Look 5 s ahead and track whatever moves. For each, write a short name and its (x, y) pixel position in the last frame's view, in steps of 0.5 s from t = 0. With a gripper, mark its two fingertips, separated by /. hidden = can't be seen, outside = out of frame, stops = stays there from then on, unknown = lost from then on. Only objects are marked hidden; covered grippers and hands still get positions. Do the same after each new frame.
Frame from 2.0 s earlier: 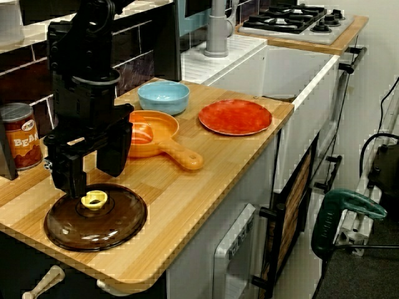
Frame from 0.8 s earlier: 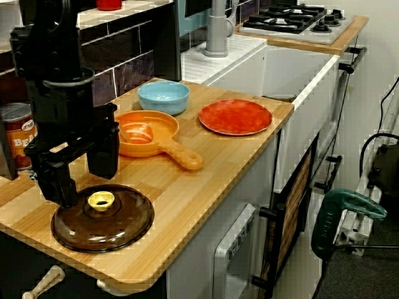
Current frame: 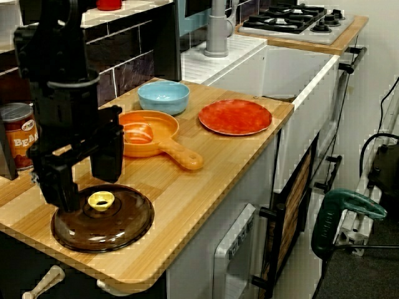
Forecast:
brown transparent lid with yellow knob: (102, 218) (102, 218) (103, 218) (105, 217) (107, 217) (94, 190) (98, 162) (115, 144) (126, 133) (137, 122) (144, 124)
black robot gripper: (66, 208)/(106, 179) (74, 208)/(113, 181) (81, 208)/(117, 184) (89, 209)/(117, 190) (96, 210)/(117, 196) (80, 183)/(103, 169) (83, 154)/(107, 140) (104, 133)/(126, 123) (117, 122)/(137, 114) (131, 111)/(149, 105) (139, 115)/(157, 108)

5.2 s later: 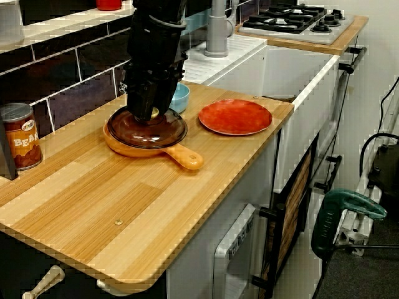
brown transparent lid with yellow knob: (147, 126) (139, 124) (133, 123) stops
black robot gripper: (142, 118)/(160, 111) (130, 117)/(151, 109) (115, 116)/(140, 105) (97, 114)/(126, 97) (75, 139)/(107, 119) (58, 162)/(92, 140) (59, 156)/(96, 131) (60, 149)/(100, 123) (73, 135)/(113, 113) (90, 119)/(129, 102) (107, 103)/(145, 92)

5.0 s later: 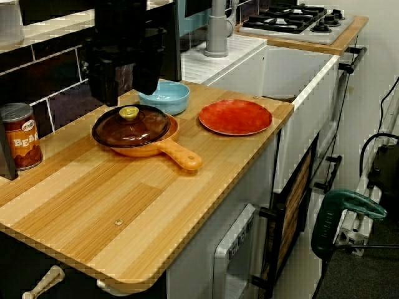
brown transparent lid with yellow knob: (131, 126) (131, 126) (131, 126) (131, 126) (131, 126) (131, 126) (131, 126) (121, 132) (112, 139) (108, 141) (108, 142)
black robot gripper: (107, 103)/(145, 92) (112, 96)/(146, 84) (103, 88)/(136, 77) (97, 83)/(130, 72) (107, 89)/(139, 78) (117, 95)/(148, 84) (127, 102)/(156, 90) (130, 107)/(156, 94) (133, 112)/(156, 97) (138, 113)/(155, 99) (141, 105)/(154, 92)

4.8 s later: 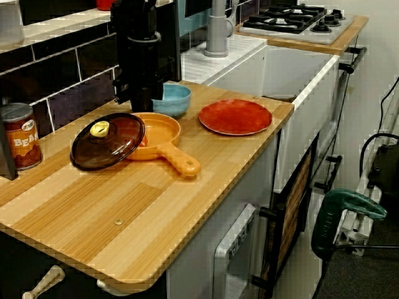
light blue bowl: (166, 100) (168, 81) (175, 70) (187, 72) (199, 74) (211, 74) (216, 69) (221, 64) (224, 59) (191, 76) (169, 88)
black robot gripper: (141, 112)/(153, 99) (142, 95)/(154, 81) (147, 84)/(160, 69) (160, 81)/(173, 69) (173, 78)/(186, 68) (185, 75)/(198, 66) (191, 72)/(204, 62) (195, 68)/(209, 57) (199, 64)/(213, 52) (167, 83)/(179, 71) (146, 96)/(158, 84)

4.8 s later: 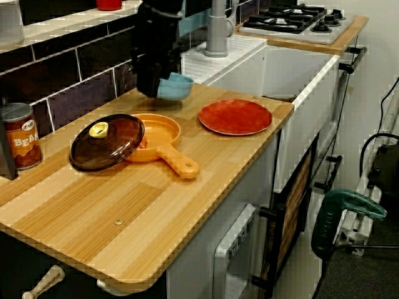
light blue bowl: (170, 86) (167, 92) (163, 98) stops
black robot gripper: (148, 95)/(160, 83) (143, 97)/(157, 87) (137, 98)/(154, 91) (126, 98)/(147, 91) (112, 98)/(137, 89) (97, 97)/(127, 87) (85, 100)/(118, 87) (75, 107)/(109, 91) (66, 114)/(101, 94) (53, 110)/(89, 89) (57, 115)/(92, 94)

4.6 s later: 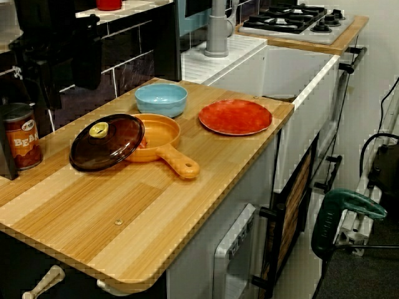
black robot gripper: (50, 108)/(87, 87) (58, 117)/(93, 96) (67, 126)/(100, 104) (75, 135)/(107, 113) (82, 139)/(111, 118) (88, 142)/(114, 121) (83, 143)/(110, 121) (76, 143)/(105, 120) (72, 142)/(103, 118) (72, 142)/(104, 116) (69, 145)/(100, 118)

